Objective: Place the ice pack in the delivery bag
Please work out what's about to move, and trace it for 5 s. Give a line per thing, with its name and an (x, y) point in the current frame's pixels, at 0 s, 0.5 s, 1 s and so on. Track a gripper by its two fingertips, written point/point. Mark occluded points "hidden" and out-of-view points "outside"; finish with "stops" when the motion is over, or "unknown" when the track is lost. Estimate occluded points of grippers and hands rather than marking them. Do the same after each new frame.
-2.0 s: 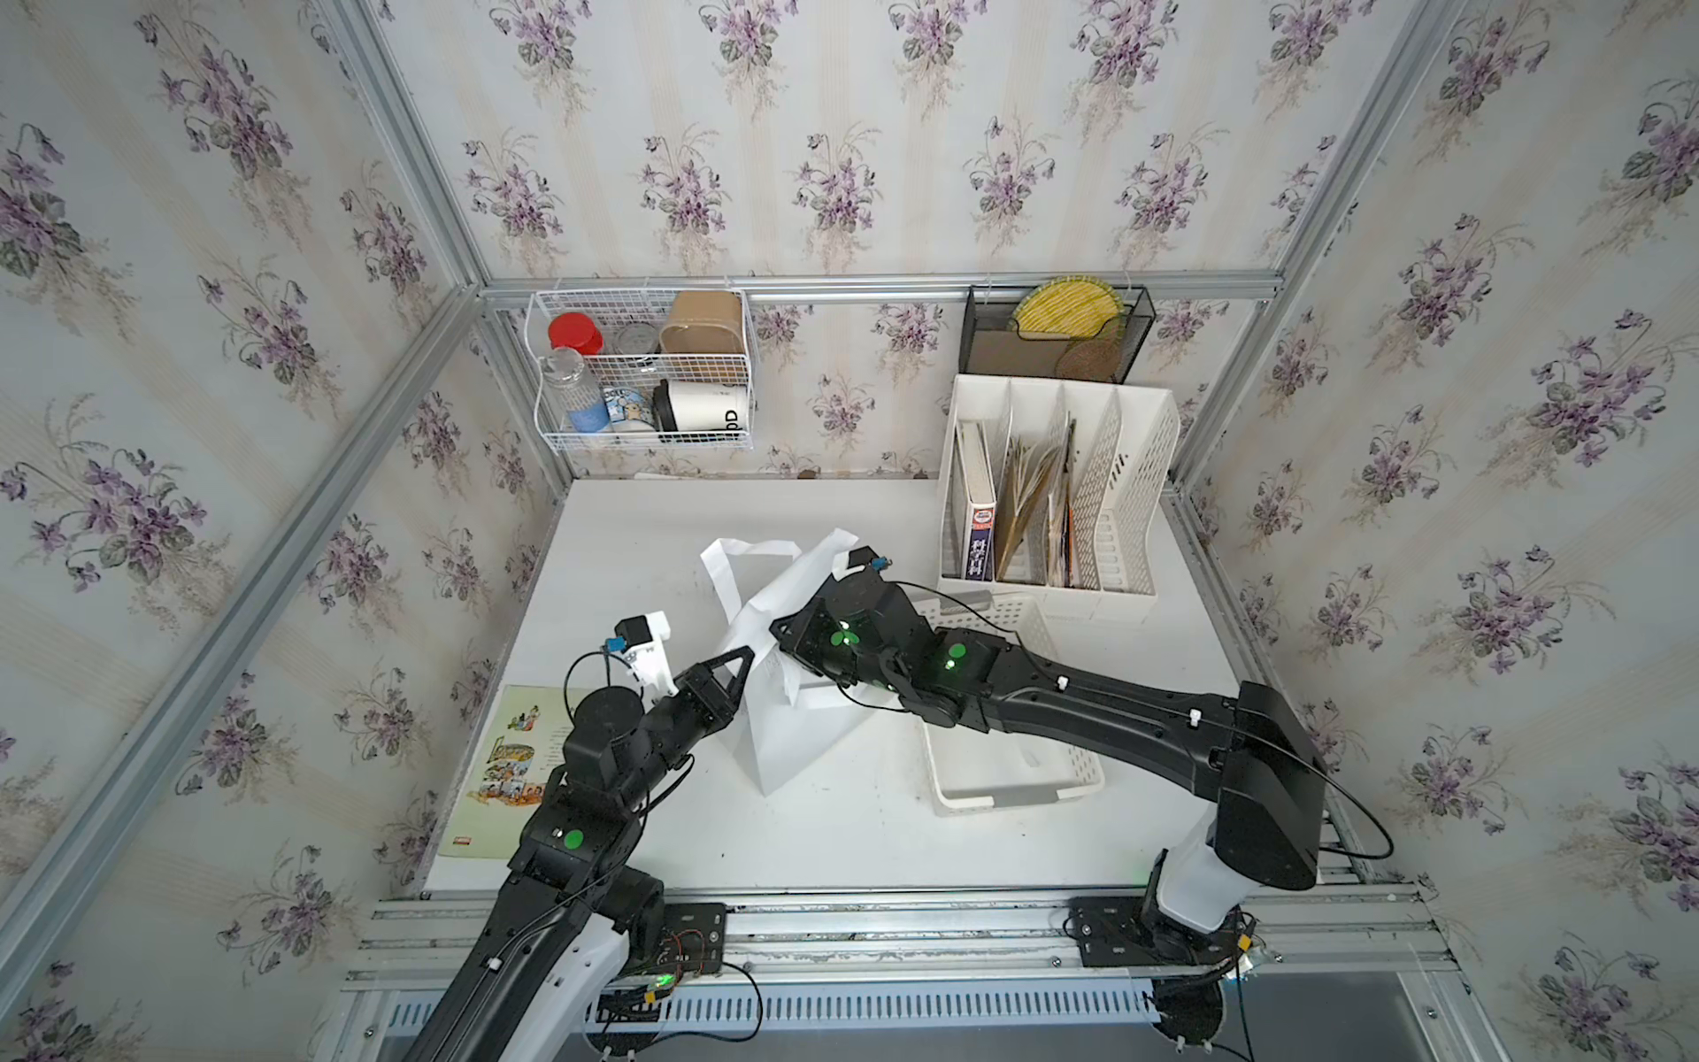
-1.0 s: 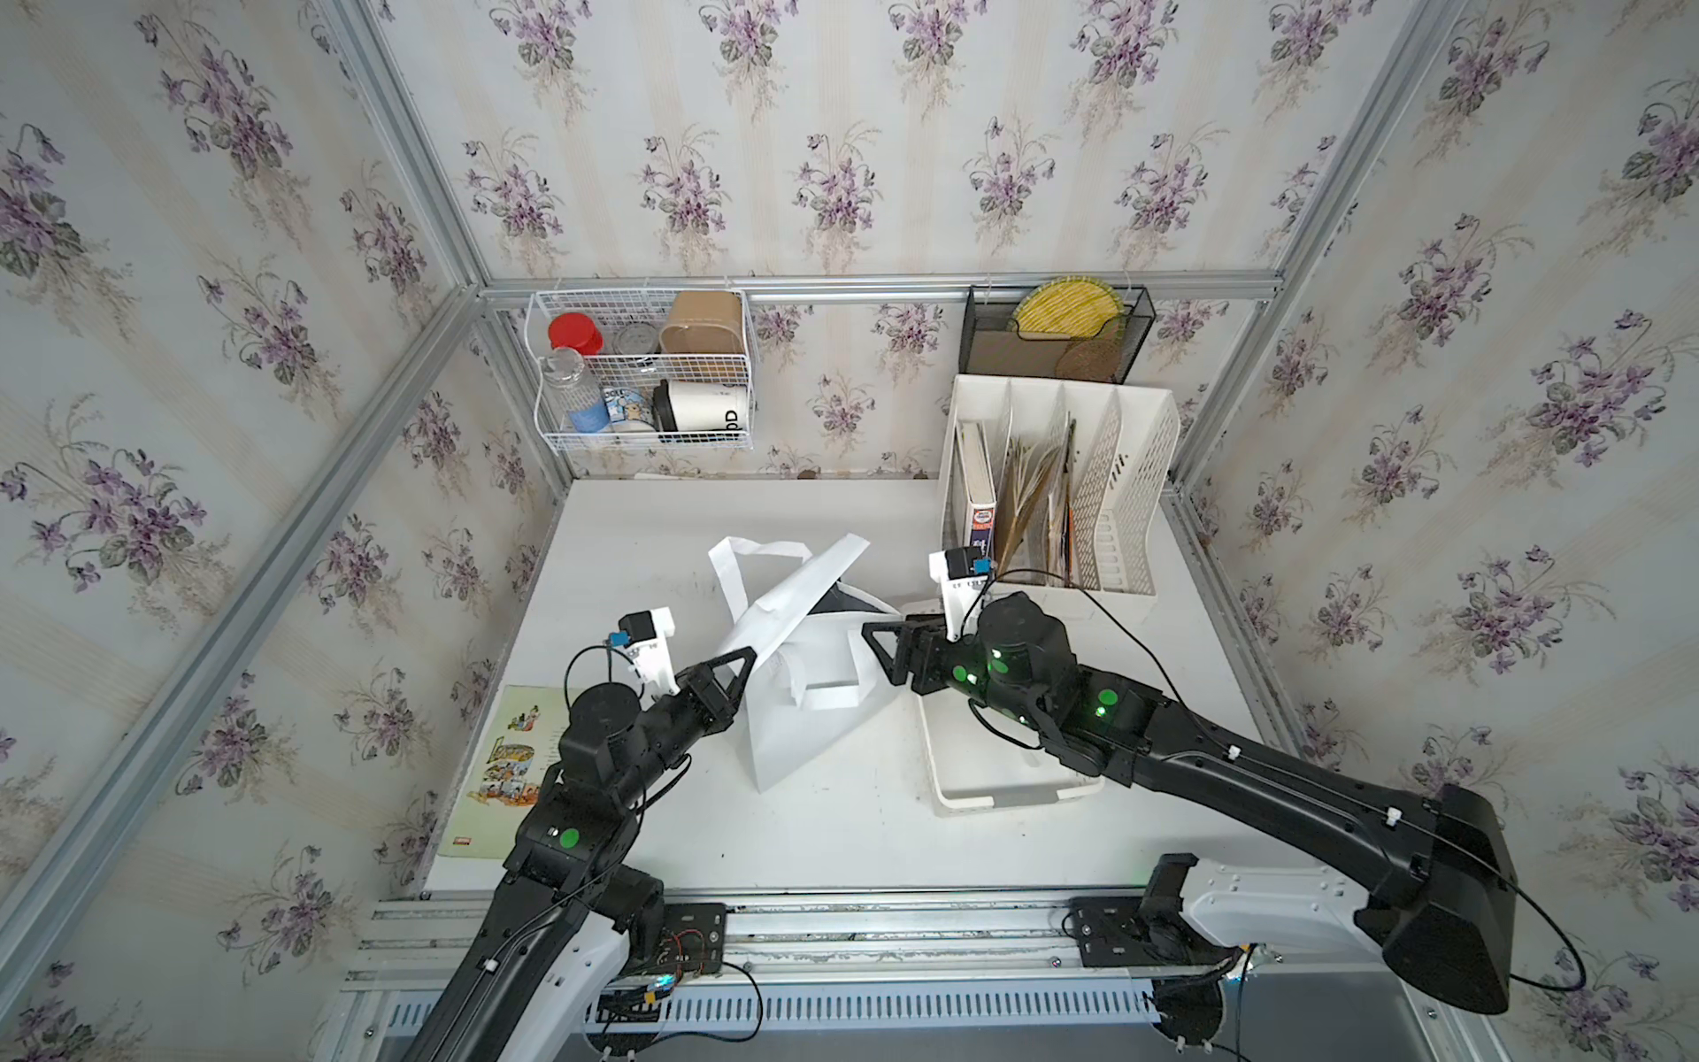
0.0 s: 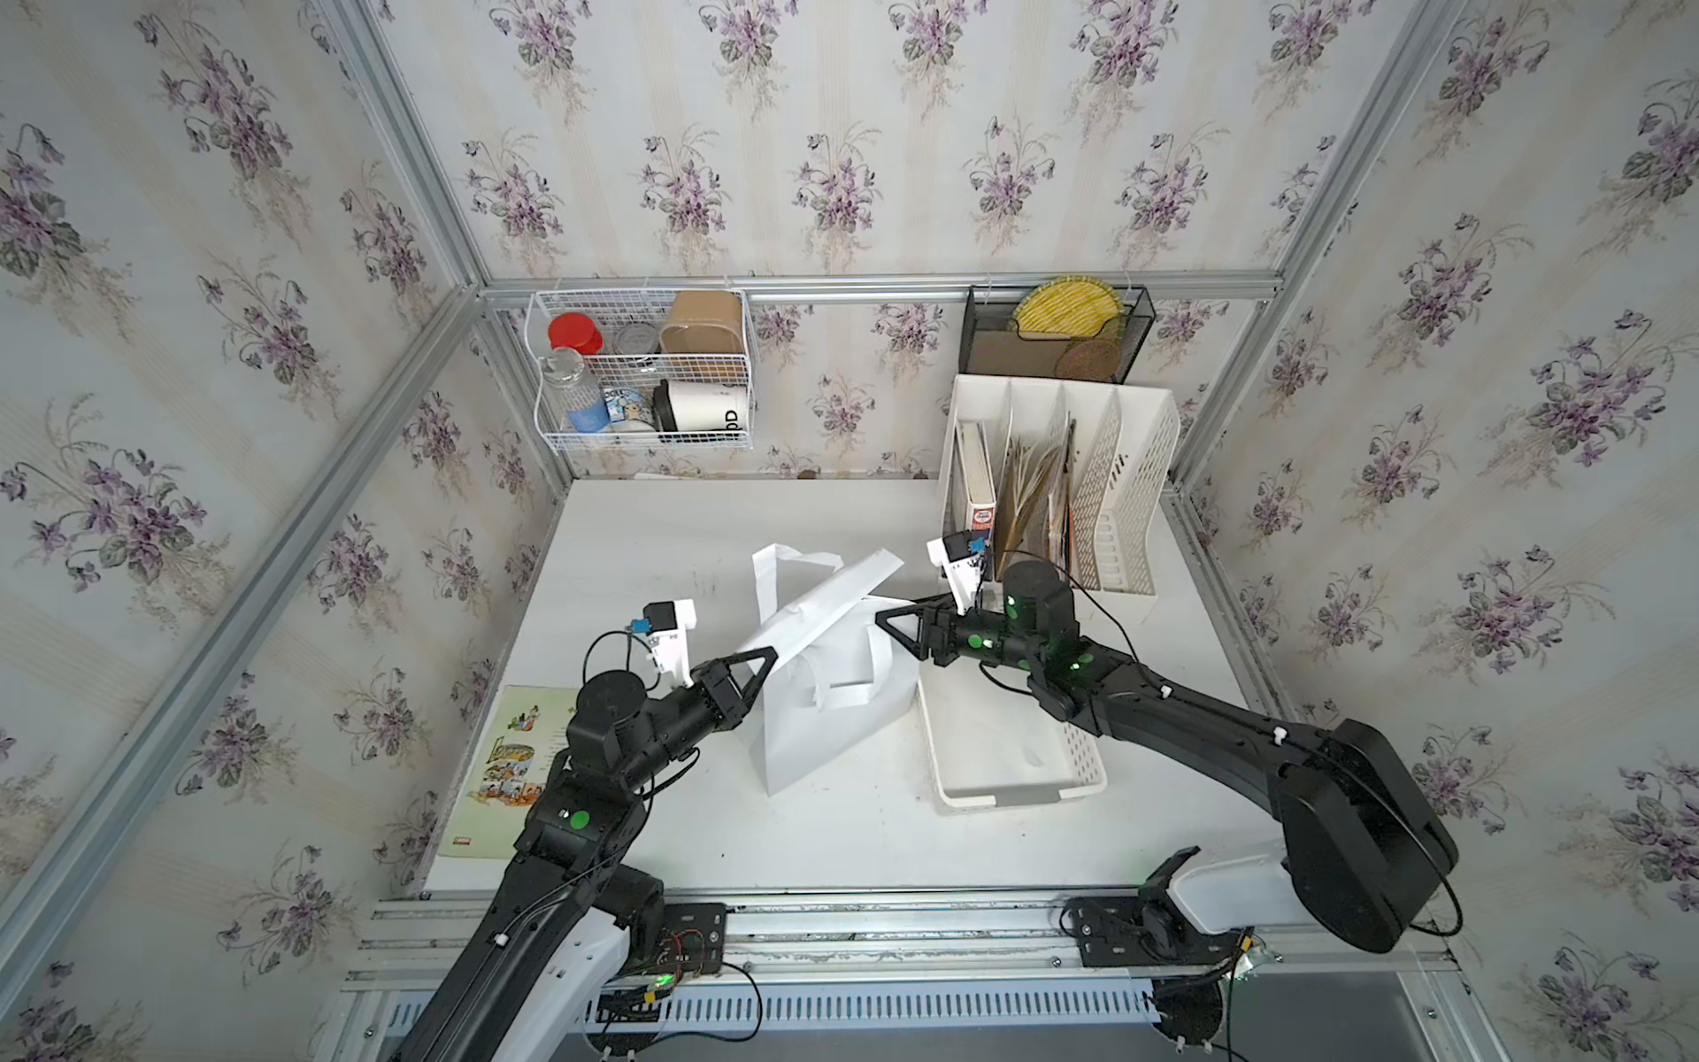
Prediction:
robot's left gripper: (774, 654)/(775, 654) (779, 658)/(781, 658) (782, 663)/(782, 663) (775, 670)/(776, 670) (771, 674)/(773, 674) (768, 675)/(770, 675) (769, 675)/(770, 675) (769, 675)/(771, 675) (770, 676)/(772, 676) (755, 678)/(757, 678) (716, 670)/(734, 668)
robot's right gripper: (877, 618)/(893, 610) (882, 608)/(891, 605) (894, 593)/(897, 593) (901, 589)/(907, 589) (907, 590)/(916, 590) (926, 600)/(950, 595) (897, 600)/(916, 592) (893, 606)/(899, 602) (889, 605)/(892, 602) stops

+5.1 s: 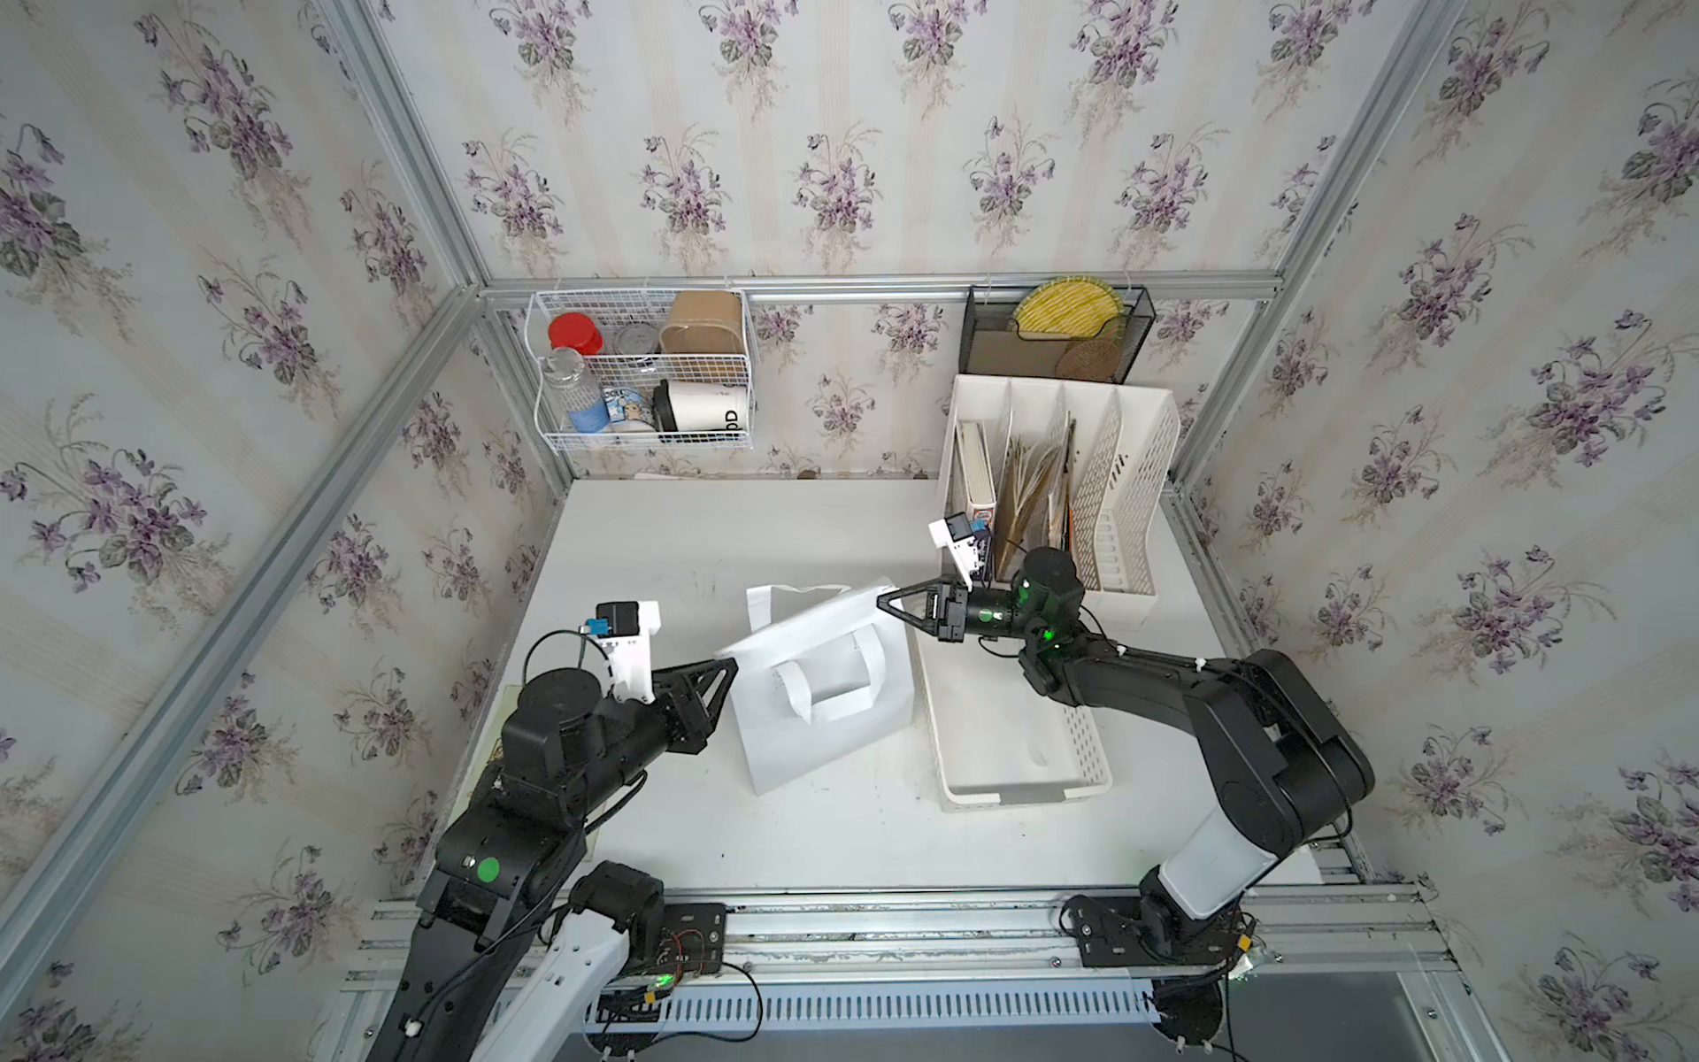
robot's left gripper: (719, 664)/(737, 663) (815, 634)/(847, 652) (799, 597)/(843, 631) (811, 608)/(845, 637) (820, 615)/(834, 624) (827, 623)/(829, 624) (821, 623)/(829, 627) (784, 636)/(806, 648) (783, 635)/(800, 644) (781, 651)/(783, 651) (761, 627)/(764, 628)
robot's right gripper: (879, 601)/(879, 601) (878, 600)/(878, 599) (876, 604)/(876, 603) (870, 604)/(870, 603) (856, 608)/(856, 607) (853, 611)/(853, 605) (851, 615)/(851, 614) (849, 610)/(849, 609) (848, 604)/(848, 603) (847, 603)/(847, 602) (868, 579)/(881, 561)

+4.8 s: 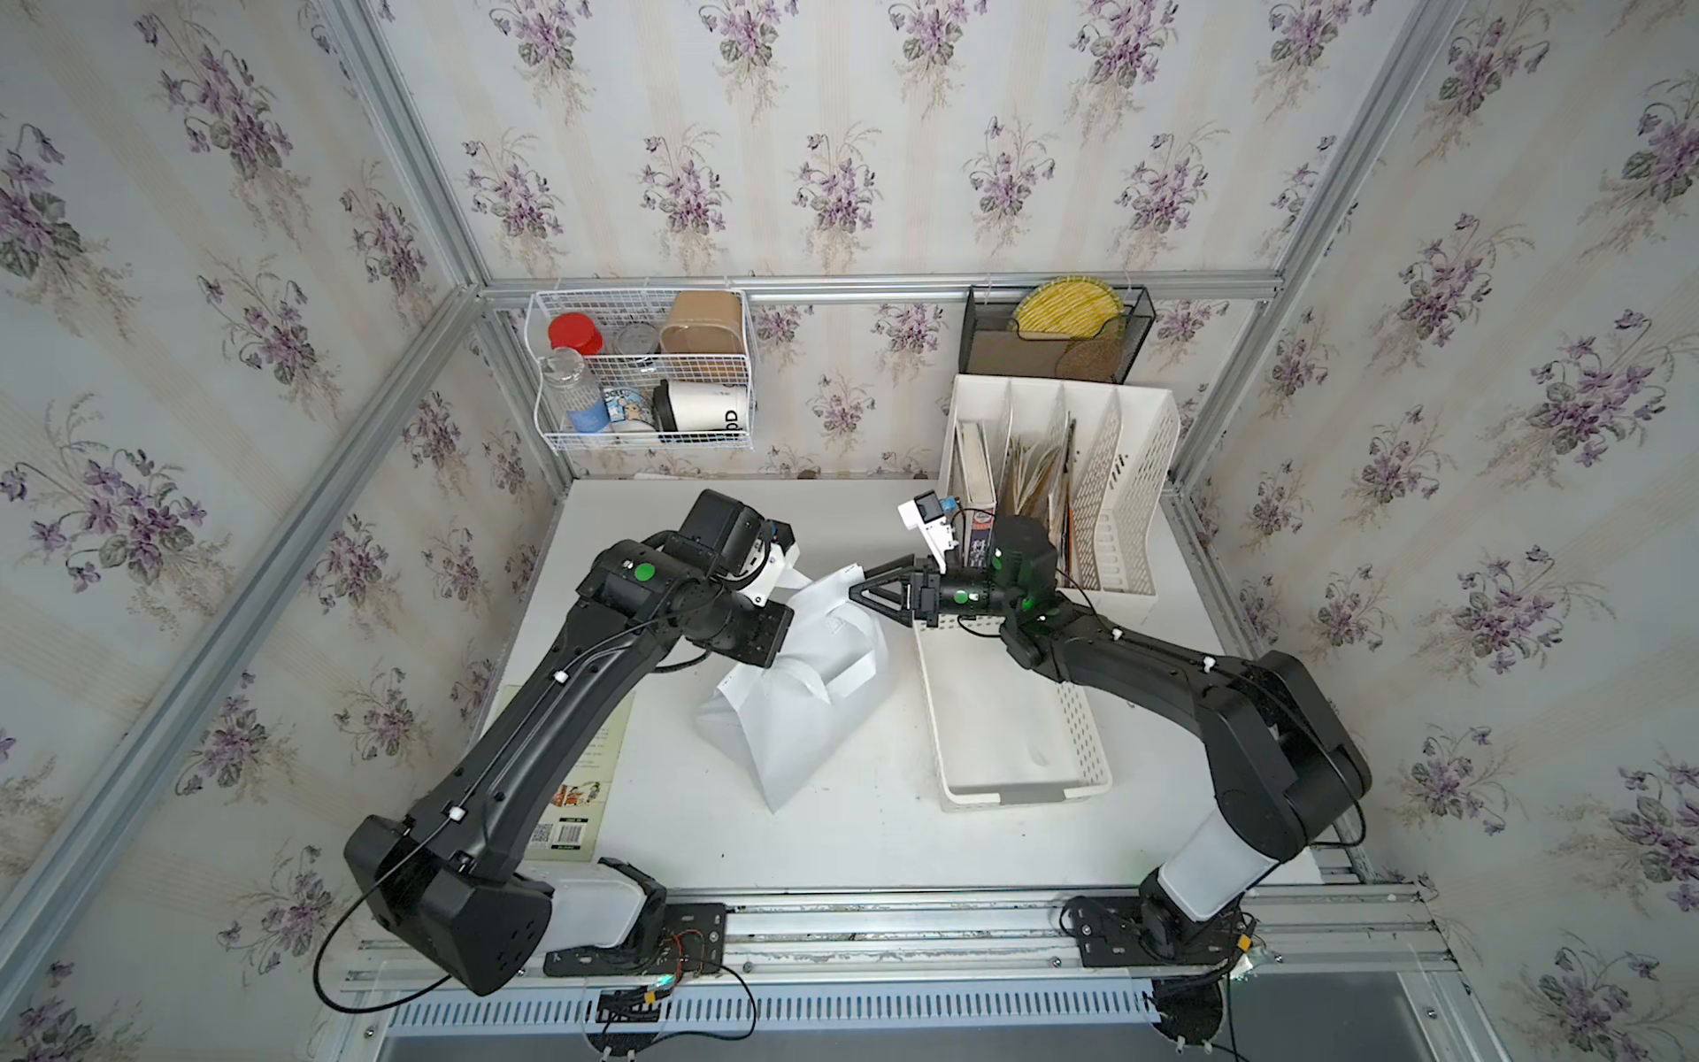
white delivery bag: (796, 682) (786, 648) (776, 613) (763, 632) stops
robot's left gripper: (776, 640)/(779, 640) (759, 601)/(762, 601) (760, 558)/(763, 557) (735, 600)/(738, 599) (728, 578)/(772, 563) (734, 513)/(786, 497) (579, 643)/(644, 611) (549, 692)/(621, 646) (576, 675)/(646, 645) (609, 635)/(677, 620) (617, 633)/(682, 622)
robot's right gripper: (850, 593)/(855, 581) (936, 556)/(978, 543) (1041, 580)/(1106, 589) (1046, 612)/(1113, 624) (1045, 607)/(1110, 616) (1054, 604)/(1117, 607) (1107, 582)/(1182, 598) (1115, 592)/(1188, 615) (1101, 638)/(1171, 656) (1087, 610)/(1157, 620) (1083, 604)/(1150, 612)

